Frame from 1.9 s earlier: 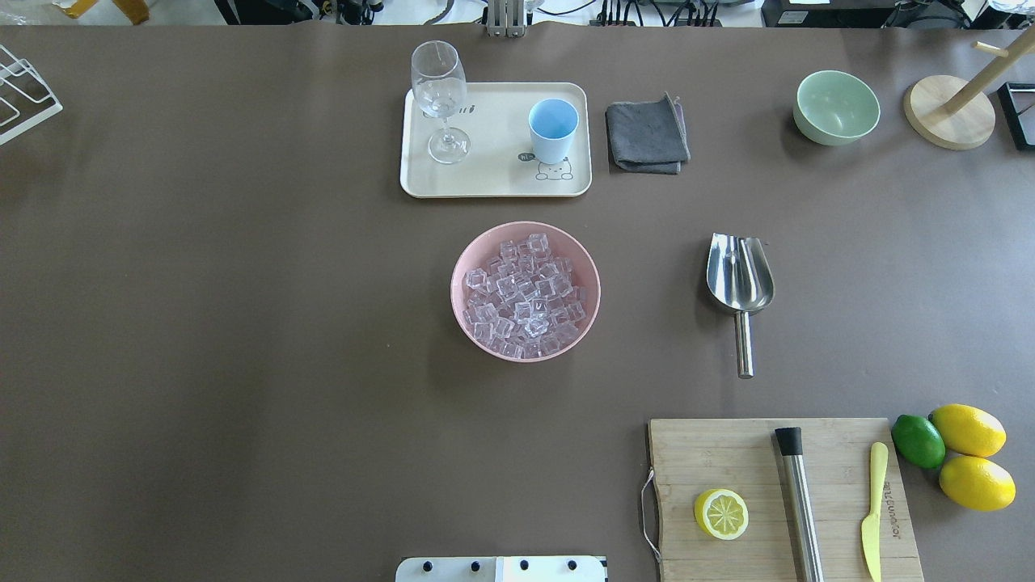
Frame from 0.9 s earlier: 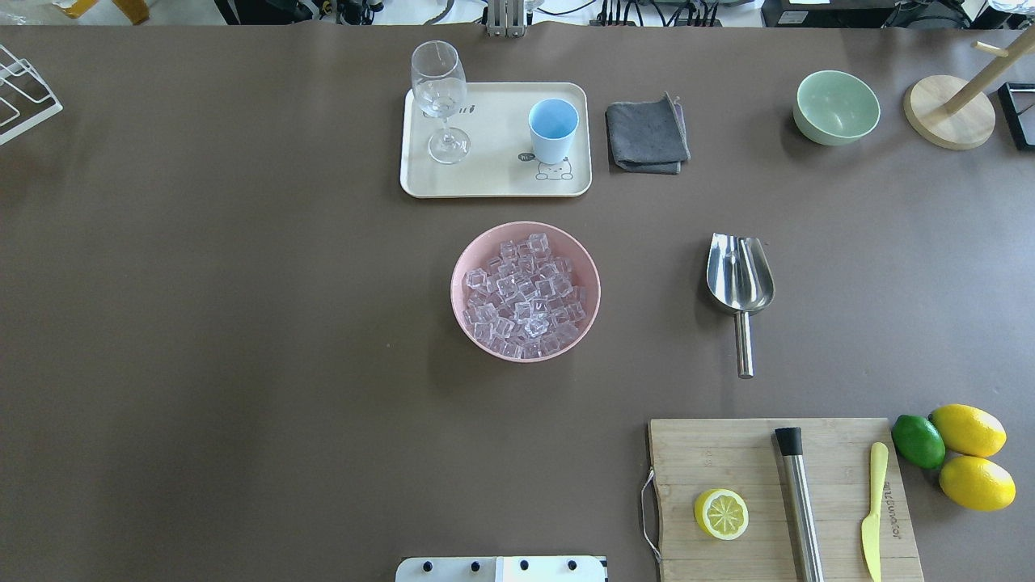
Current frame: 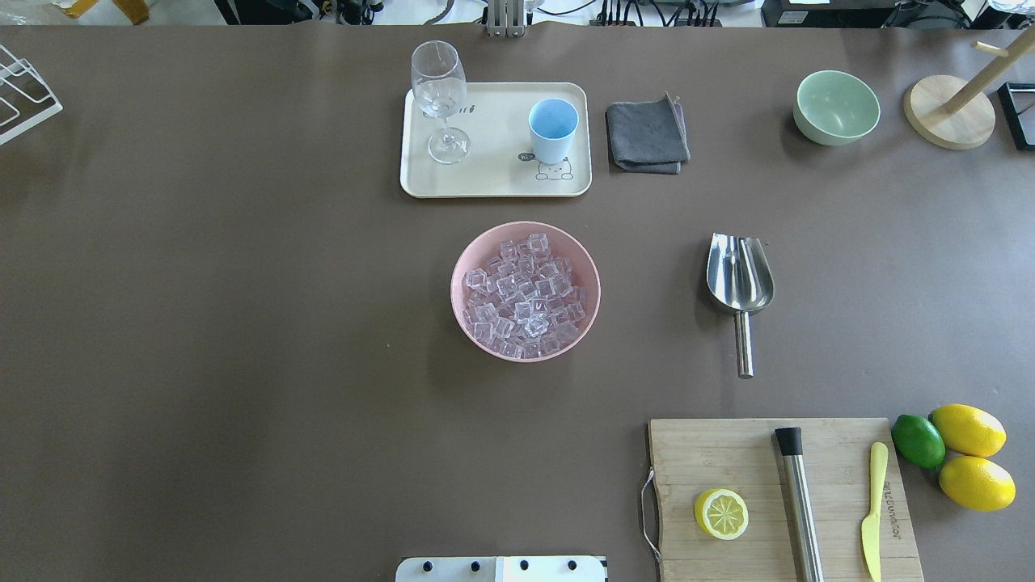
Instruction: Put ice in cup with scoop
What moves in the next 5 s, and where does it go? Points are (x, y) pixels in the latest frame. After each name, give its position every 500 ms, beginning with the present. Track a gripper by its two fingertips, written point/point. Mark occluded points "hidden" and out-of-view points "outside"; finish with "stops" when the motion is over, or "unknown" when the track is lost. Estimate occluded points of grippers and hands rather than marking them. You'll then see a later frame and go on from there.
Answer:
robot's left gripper: outside outside outside outside outside (8, 230)/(44, 266) (92, 231)/(111, 274) (153, 185)/(167, 233) (261, 213)/(269, 269) (317, 243)/(322, 302) (352, 273)/(352, 333)
robot's right gripper: outside outside outside (1024, 243)/outside (890, 269)/(960, 283) (765, 317)/(834, 328) (721, 324)/(786, 332) (720, 337)/(780, 343) (715, 351)/(775, 358) (717, 356)/(771, 362) (717, 356)/(766, 362)

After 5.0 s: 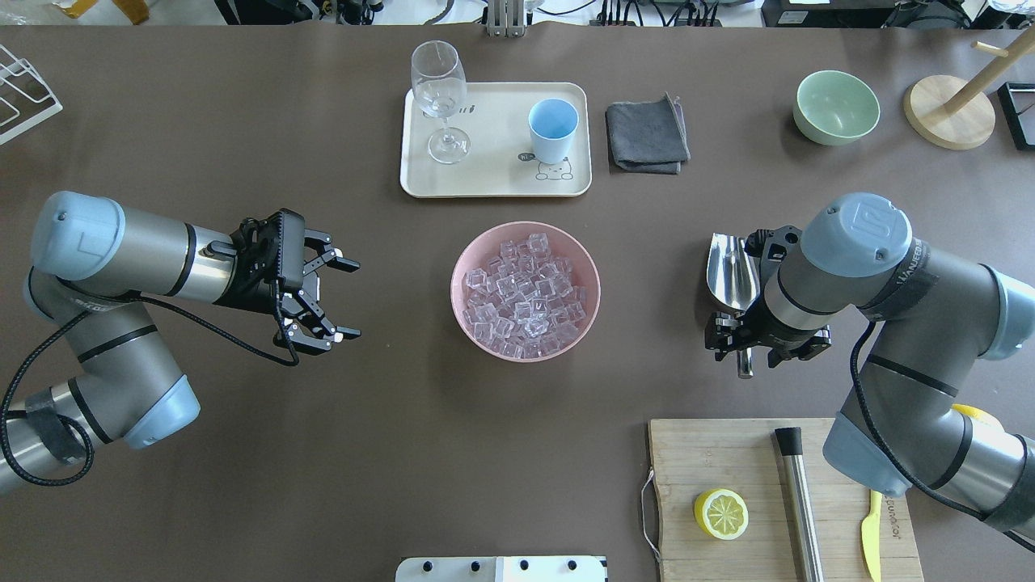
metal scoop: (741, 291) (741, 291) (744, 291) (761, 254) (791, 198) (799, 198) (806, 200) (813, 202) (715, 240) (670, 315) (644, 310)
robot's left gripper: (352, 273)/(351, 333) (373, 268)/(374, 330) (386, 275)/(390, 335) (395, 275)/(398, 332) (403, 268)/(408, 325) (409, 262)/(415, 318) (413, 259)/(420, 315) (410, 262)/(419, 317) (421, 273)/(430, 329) stops
robot's right gripper: (717, 356)/(766, 362) (731, 359)/(748, 361) (732, 361)/(747, 363) (757, 326)/(772, 327) (821, 270)/(834, 265) (828, 283)/(839, 276) (860, 288)/(869, 278) (885, 266)/(895, 255) (797, 293)/(804, 279) (761, 364)/(767, 348) (719, 348)/(728, 332)

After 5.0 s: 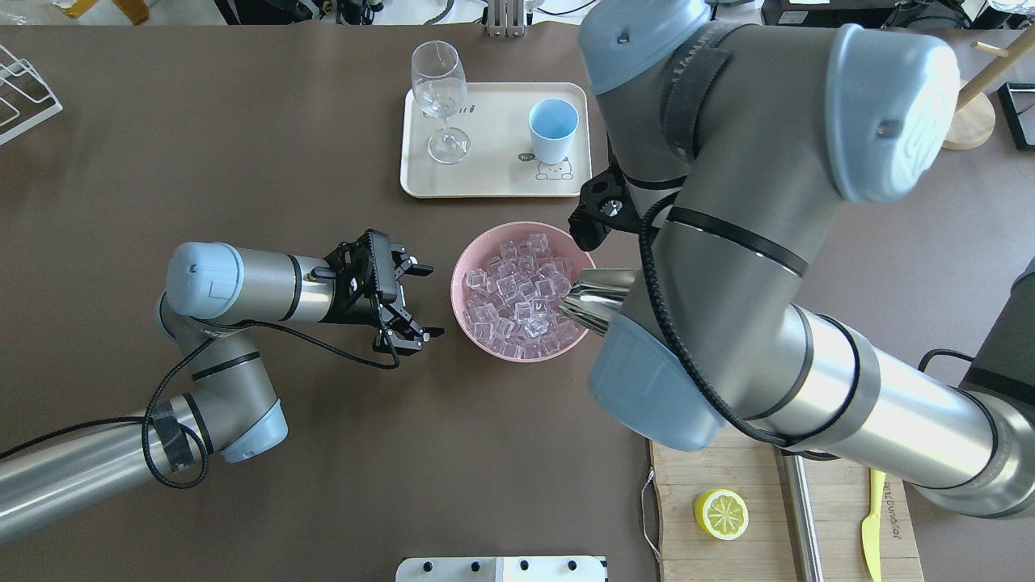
robot's right gripper: (720, 348)/(728, 332) (710, 329)/(719, 314) (705, 339)/(713, 324) (694, 346)/(701, 330) (677, 337)/(684, 322) (675, 341)/(682, 326) (665, 350)/(672, 335) (652, 348)/(659, 333) (640, 342)/(646, 328) stops

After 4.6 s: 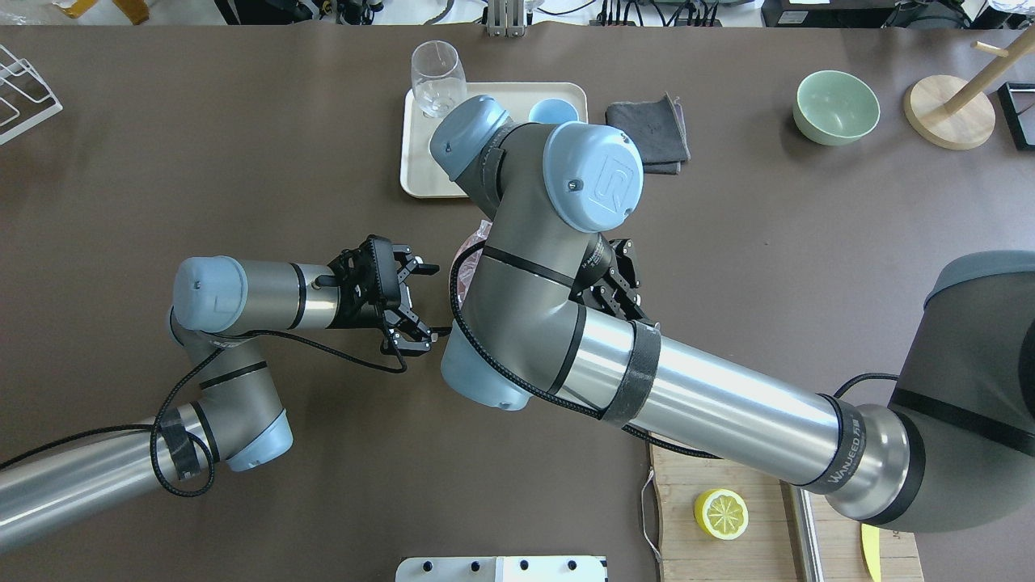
metal scoop: hidden hidden (550, 307) (550, 308) (548, 307) (545, 307) (542, 310) (535, 318) (532, 305) (541, 276) (581, 244)
clear ice cube: hidden hidden (493, 297) (495, 297) (496, 298) (498, 301) (497, 305) (492, 313) (506, 303) (544, 284) (587, 254)
robot's left gripper: (431, 276)/(442, 331) (431, 275)/(441, 330) (431, 276)/(441, 331) (431, 276)/(441, 331) (430, 275)/(441, 331) (430, 274)/(441, 330) (429, 273)/(440, 328) (419, 265)/(429, 320) (404, 258)/(413, 314) (363, 250)/(375, 307) (305, 222)/(322, 276)
robot's right gripper: (634, 339)/(640, 325) (636, 337)/(641, 323) (631, 335)/(635, 321) (627, 334)/(631, 320) (627, 333)/(630, 320) (627, 334)/(629, 320) (627, 337)/(628, 323) (621, 345)/(621, 331) (619, 339)/(619, 325) (624, 315)/(625, 301) (649, 310)/(655, 298)

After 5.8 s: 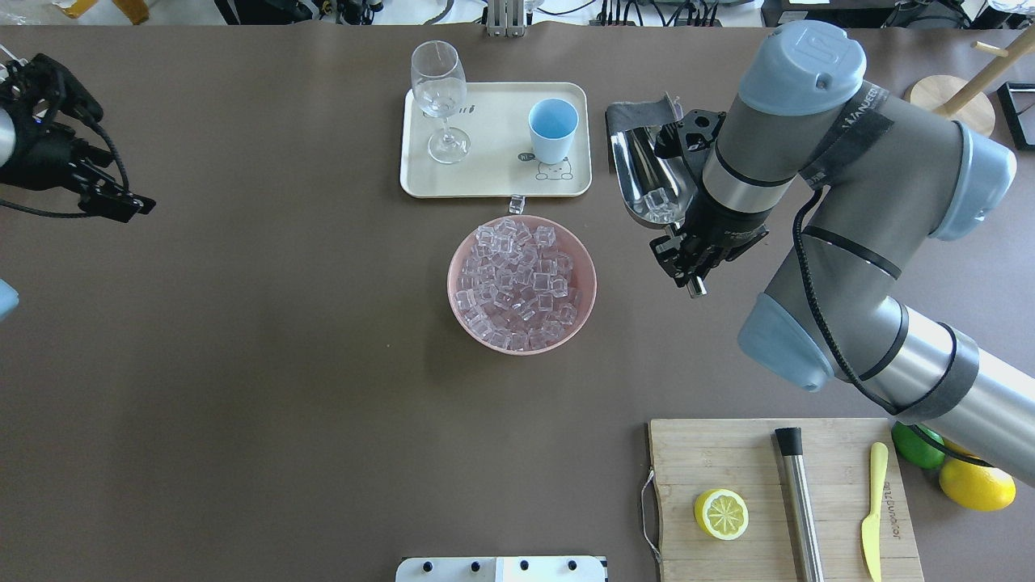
metal scoop: (655, 194) (661, 202) (652, 208) (607, 198) (572, 172) (558, 148) (553, 144) stops
robot's left gripper: (119, 167)/(155, 210) outside outside outside outside stops
robot's right gripper: (677, 281)/(691, 277) (685, 291)/(700, 288) (671, 292)/(686, 289) (618, 275)/(633, 274) (571, 235)/(587, 236) (555, 189)/(571, 192) (540, 190)/(556, 195) (536, 195)/(551, 200) (531, 192)/(546, 198) (536, 183)/(551, 190) (536, 183)/(551, 191)

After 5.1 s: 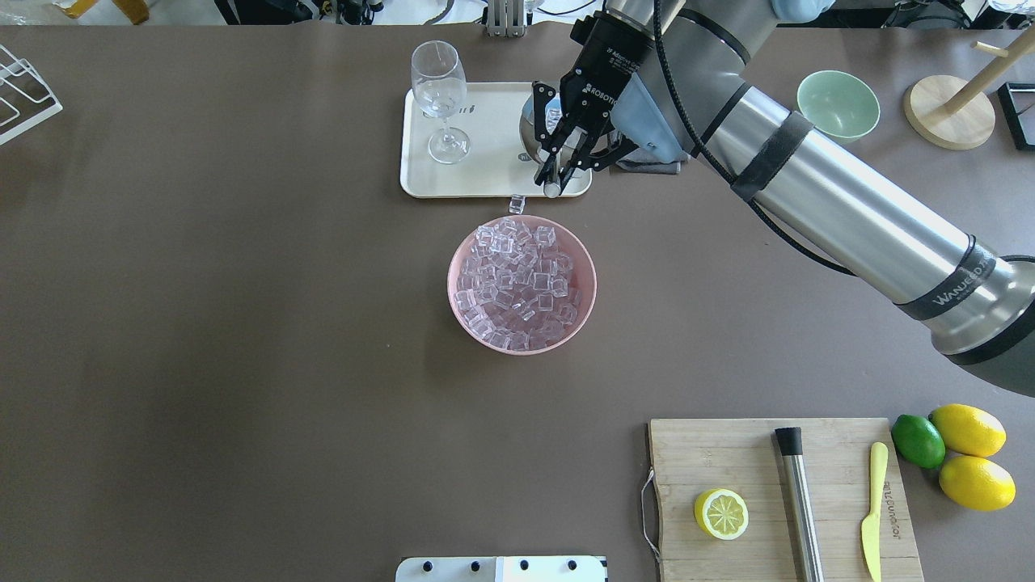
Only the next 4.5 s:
metal scoop: (550, 139) (551, 140) (555, 145) (583, 163) (656, 214) (723, 268) (752, 296) (756, 276) (752, 278) (747, 286)
robot's right gripper: (536, 185)/(551, 192) (535, 186)/(550, 194) (541, 188)/(555, 197) (571, 213)/(585, 220) (654, 271)/(669, 274) (739, 353)/(754, 353) (768, 376)/(782, 375) (762, 351)/(776, 351) (751, 355)/(765, 355) (744, 366)/(758, 366)

